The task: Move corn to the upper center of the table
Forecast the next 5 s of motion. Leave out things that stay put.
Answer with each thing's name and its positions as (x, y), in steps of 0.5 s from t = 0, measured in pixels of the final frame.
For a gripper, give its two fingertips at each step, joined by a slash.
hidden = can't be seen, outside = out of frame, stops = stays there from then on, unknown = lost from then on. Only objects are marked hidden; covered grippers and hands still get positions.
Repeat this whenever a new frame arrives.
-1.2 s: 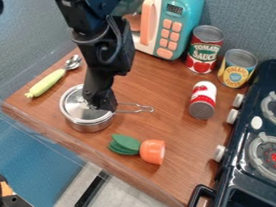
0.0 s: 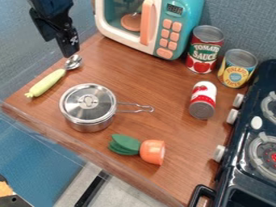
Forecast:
spoon with yellow corn handle: (53, 77) (53, 77) (53, 77) (53, 77) (53, 77) (54, 78) (53, 78) (67, 66) (80, 54) (103, 50) (133, 51)
black robot gripper: (45, 41)/(69, 57) (37, 49)/(61, 63) (32, 64)/(56, 76) (31, 67)/(54, 78) (38, 72)/(60, 83) (46, 75)/(63, 85) (47, 77)/(58, 83) (62, 64)/(70, 70) (77, 52)/(83, 58) (100, 47)/(103, 53) (127, 48)/(130, 54)

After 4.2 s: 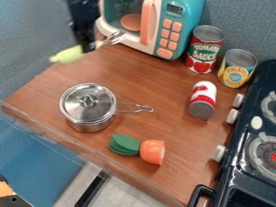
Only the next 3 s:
spoon with yellow corn handle: (85, 49) (115, 50) (145, 52) (158, 59) (160, 69) (161, 73) (161, 73)
black robot gripper: (83, 47)/(88, 53) (111, 48)/(114, 54) (138, 48)/(140, 55) (151, 55)/(153, 62) (155, 66)/(156, 73) (156, 67)/(158, 75) (155, 51)/(158, 61)

